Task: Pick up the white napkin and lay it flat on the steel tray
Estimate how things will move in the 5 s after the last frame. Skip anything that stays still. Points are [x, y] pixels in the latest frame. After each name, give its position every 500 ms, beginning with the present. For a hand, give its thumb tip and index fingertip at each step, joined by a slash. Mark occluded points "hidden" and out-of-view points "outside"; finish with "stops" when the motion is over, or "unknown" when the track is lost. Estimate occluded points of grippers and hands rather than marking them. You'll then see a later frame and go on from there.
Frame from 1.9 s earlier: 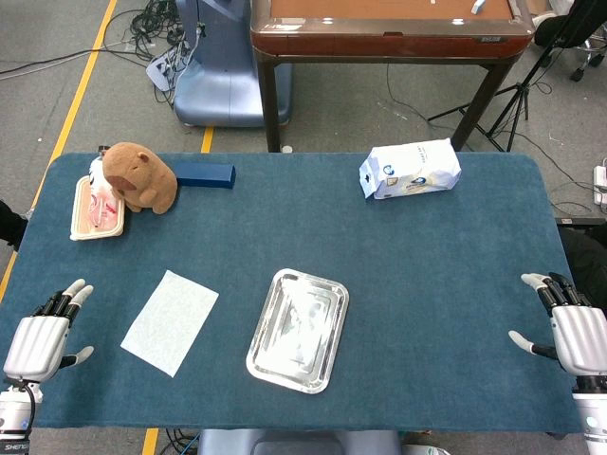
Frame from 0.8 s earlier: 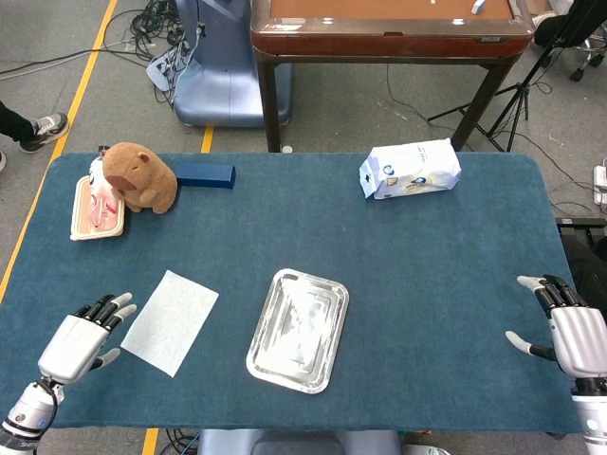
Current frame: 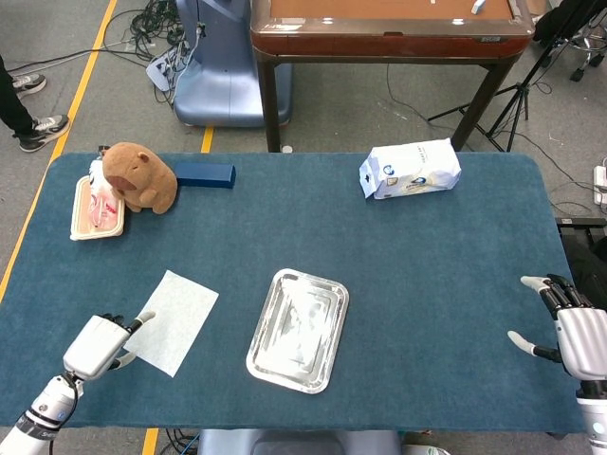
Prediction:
left robot hand: [135, 354]/[154, 314] [129, 356]/[146, 319] [126, 359]/[138, 328] [127, 358]/[135, 333] [128, 356]/[134, 335] [128, 355]/[134, 336] [129, 355]/[134, 337] [131, 355]/[135, 338] [133, 355]/[136, 340] stops

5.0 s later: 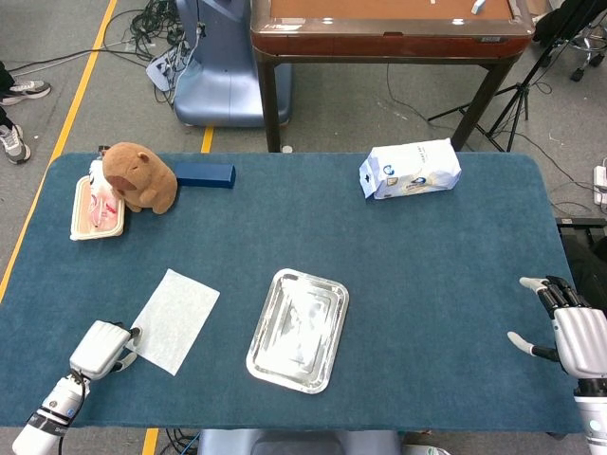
white napkin: [172, 321] [173, 320] [174, 320] [176, 319] [176, 318] [177, 316] [184, 307] [198, 308] [212, 308] [226, 305] [244, 301]
left robot hand: [136, 353]/[136, 343] [136, 352]/[136, 344] [138, 352]/[138, 344] [140, 350]/[138, 345] [140, 349]/[138, 345] [140, 346]/[139, 342] [146, 335]/[145, 331] [159, 329]/[159, 325] [176, 322]/[176, 319] [198, 317]/[199, 313] [210, 309]/[211, 304]
right robot hand: [508, 333]/[521, 280] [508, 333]/[521, 280] [508, 333]/[521, 280] [508, 333]/[521, 280] [508, 333]/[521, 280] [509, 333]/[522, 280] [512, 332]/[525, 280] [515, 331]/[527, 279] [518, 330]/[532, 278] [522, 330]/[538, 277] [523, 329]/[539, 277]

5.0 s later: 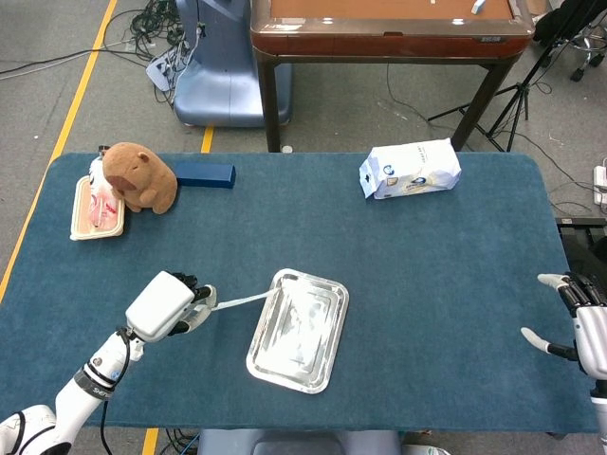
white napkin: [244, 301] [256, 325] [260, 344] [268, 336] [273, 333] [277, 336] [282, 338] [280, 341] [278, 340] [277, 339] [279, 332]
left robot hand: [210, 309]/[211, 304] [227, 304]/[229, 300] [249, 313]/[252, 308] [241, 313]/[243, 309] [235, 318]/[237, 314] [234, 329]/[236, 324] [237, 342]/[239, 337] stops
right robot hand: [523, 329]/[539, 277] [523, 329]/[540, 277] [527, 328]/[544, 276] [529, 328]/[547, 276] [532, 328]/[551, 276] [539, 327]/[561, 275] [545, 325]/[568, 274] [557, 325]/[581, 273] [554, 327]/[575, 275] [560, 329]/[583, 276] [565, 329]/[588, 276]

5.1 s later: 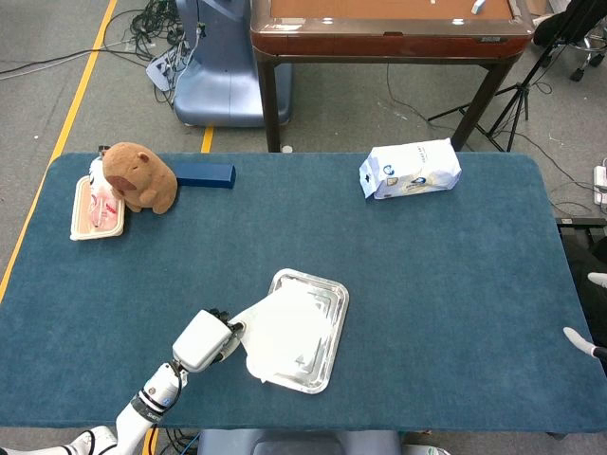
left robot hand: [239, 339]/[241, 335] [240, 343]/[243, 338] [242, 349]/[253, 337] [239, 351]/[258, 331] [233, 355]/[259, 337] [229, 361]/[257, 345] [226, 366]/[253, 354] [228, 368]/[254, 358] [231, 372]/[255, 364] [237, 376]/[263, 369] [241, 378]/[271, 369]
right robot hand: [565, 329]/[589, 276] [567, 328]/[592, 276] [568, 328]/[593, 275] [568, 328]/[594, 275] [570, 327]/[596, 274] [575, 327]/[601, 274] [584, 327]/[605, 275] [589, 330]/[605, 278] [590, 333]/[605, 281] [595, 335]/[605, 284] [603, 333]/[605, 284]

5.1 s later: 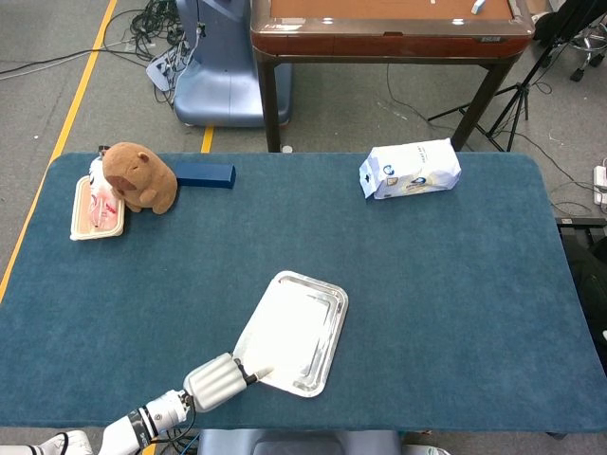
white napkin: [281, 334] [281, 334] [281, 334] [281, 334] [281, 334] [281, 334] [281, 334] [284, 335] [289, 334] [291, 334] [294, 334]
left robot hand: [241, 378]/[272, 369] [238, 376]/[267, 368] [232, 359]/[260, 350] [232, 349]/[261, 338] [239, 350]/[268, 336] [243, 353]/[268, 341] [245, 358]/[267, 349] [248, 362]/[268, 353] [251, 362]/[273, 354] [254, 361]/[276, 352] [256, 361]/[279, 351]
right robot hand: [604, 333]/[605, 283] [605, 330]/[605, 282] [598, 335]/[605, 288] [591, 342]/[605, 297] [588, 348]/[605, 305] [590, 349]/[605, 308] [592, 349]/[605, 307] [595, 349]/[605, 307] [598, 349]/[605, 307] stops

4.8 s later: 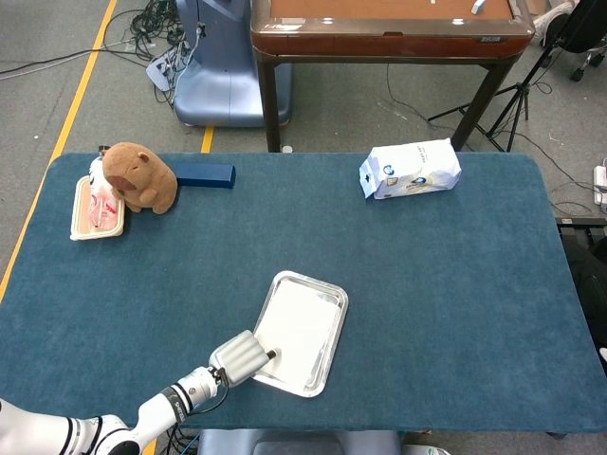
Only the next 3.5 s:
left robot hand: [255, 361]/[278, 352] [258, 360]/[281, 351] [260, 359]/[284, 350] [262, 358]/[286, 349] [260, 358]/[288, 345] [251, 353]/[280, 337] [222, 340]/[255, 312] [175, 332]/[207, 283]

